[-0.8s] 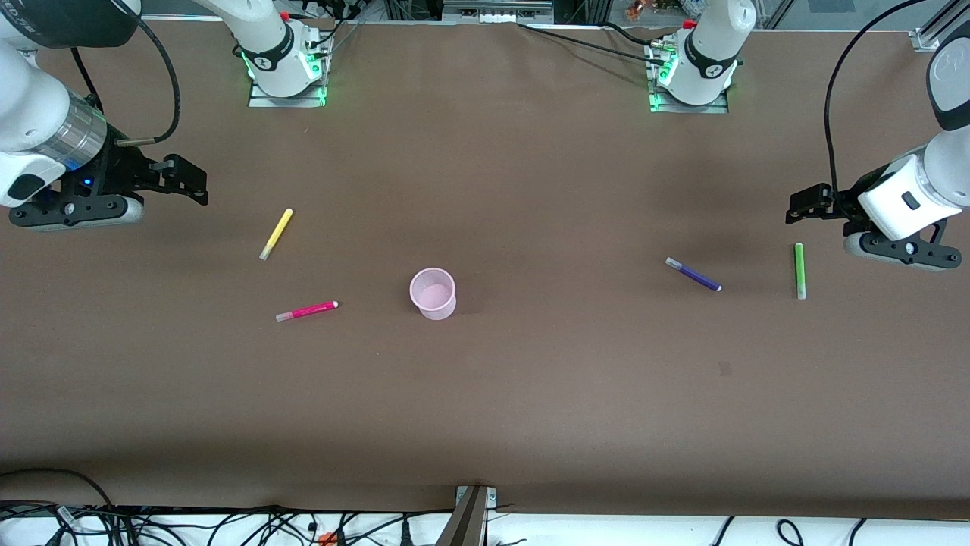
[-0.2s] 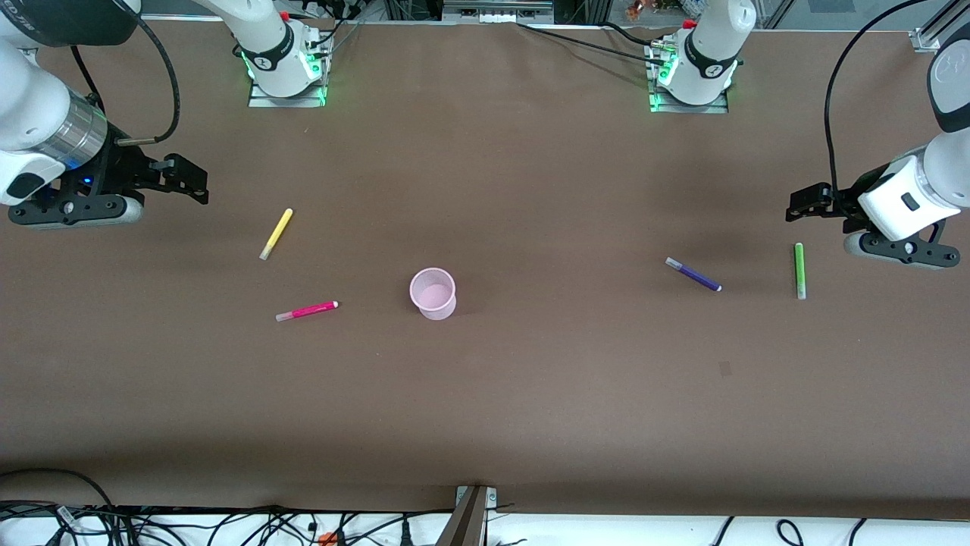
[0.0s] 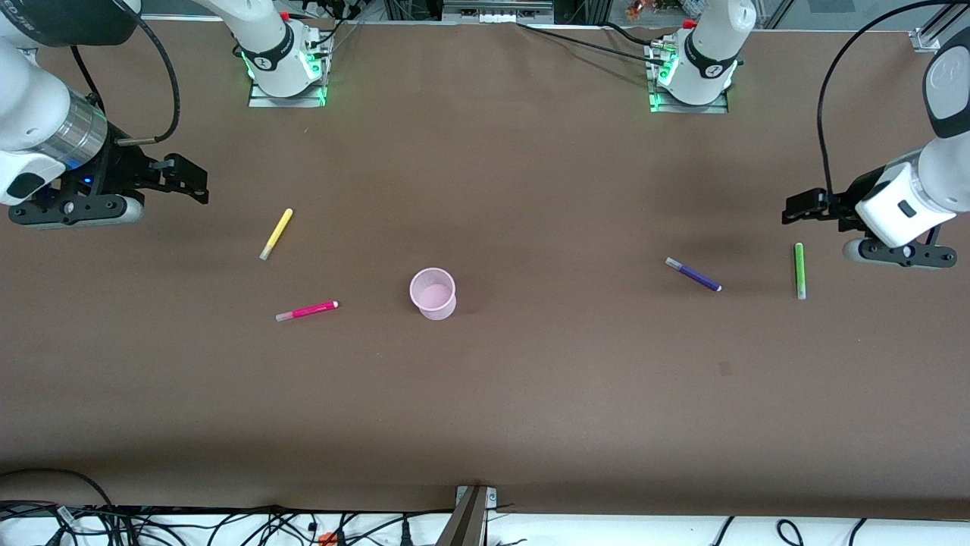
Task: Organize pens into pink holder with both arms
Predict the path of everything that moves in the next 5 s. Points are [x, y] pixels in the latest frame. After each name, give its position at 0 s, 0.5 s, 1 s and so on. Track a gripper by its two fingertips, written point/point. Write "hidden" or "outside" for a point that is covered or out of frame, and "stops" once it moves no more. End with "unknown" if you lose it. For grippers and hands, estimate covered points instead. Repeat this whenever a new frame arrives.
purple pen: [693, 275] [693, 275] [693, 275] [693, 275] [693, 275] [693, 275] [688, 281] [631, 280] [557, 278] [500, 289] [470, 285]
robot's left gripper: [785, 218]/[837, 225] [761, 248]/[804, 231] [733, 289]/[758, 256] [708, 300]/[726, 267] [697, 297]/[713, 267] [696, 290]/[703, 277] [690, 295]/[694, 289] [677, 301]/[681, 294] [570, 289]/[572, 281] [505, 299]/[508, 292] [470, 290]/[475, 285]
robot's right gripper: [144, 204]/[202, 199] [147, 202]/[205, 198] [174, 209]/[227, 212] [240, 245]/[282, 262] [288, 278]/[317, 303] [303, 297]/[327, 322] [310, 300]/[327, 319] [315, 299]/[330, 316] [321, 302]/[330, 312] stops

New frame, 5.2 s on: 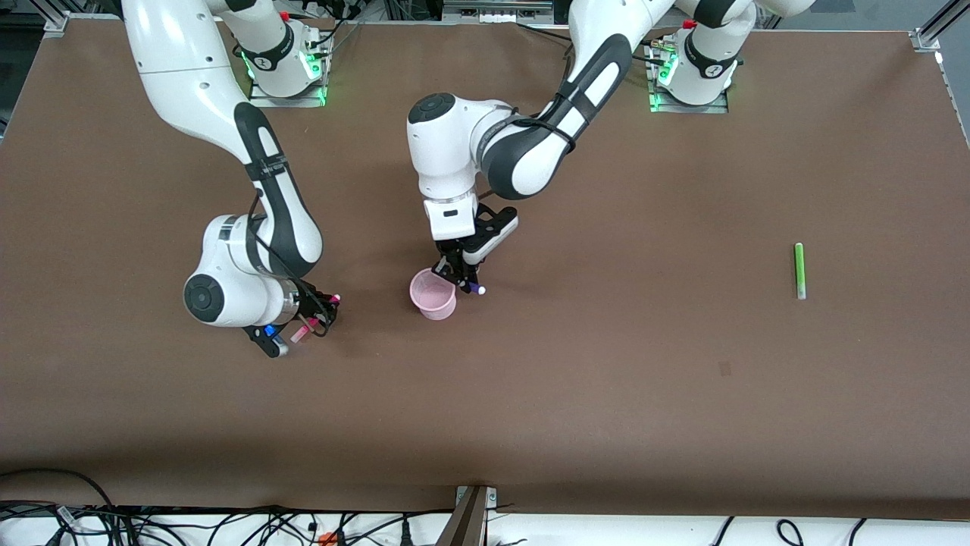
pink pen: [315, 318] [315, 307] [332, 288] [349, 277] [361, 271] [386, 275] [415, 281] [433, 285] stops
purple pen: [459, 284] [450, 290] [444, 290] [436, 296] stops
robot's left gripper: [464, 290]/[470, 284] [455, 297]/[461, 292] [447, 296]/[453, 292] [435, 303]/[460, 284] [466, 322]/[498, 294] [583, 285]/[624, 255] [731, 245]/[784, 232] [773, 225]/[829, 227] [788, 229]/[846, 234] [802, 229]/[859, 235] [801, 228]/[858, 234]
robot's right gripper: [329, 300]/[334, 305] [322, 286]/[327, 291] [344, 264]/[348, 270] [356, 252]/[360, 259] [364, 247]/[367, 254] [414, 251]/[417, 259] [438, 259]/[440, 266] [425, 258]/[435, 286] [356, 270]/[374, 300] [251, 257]/[290, 267] [156, 214]/[214, 212]

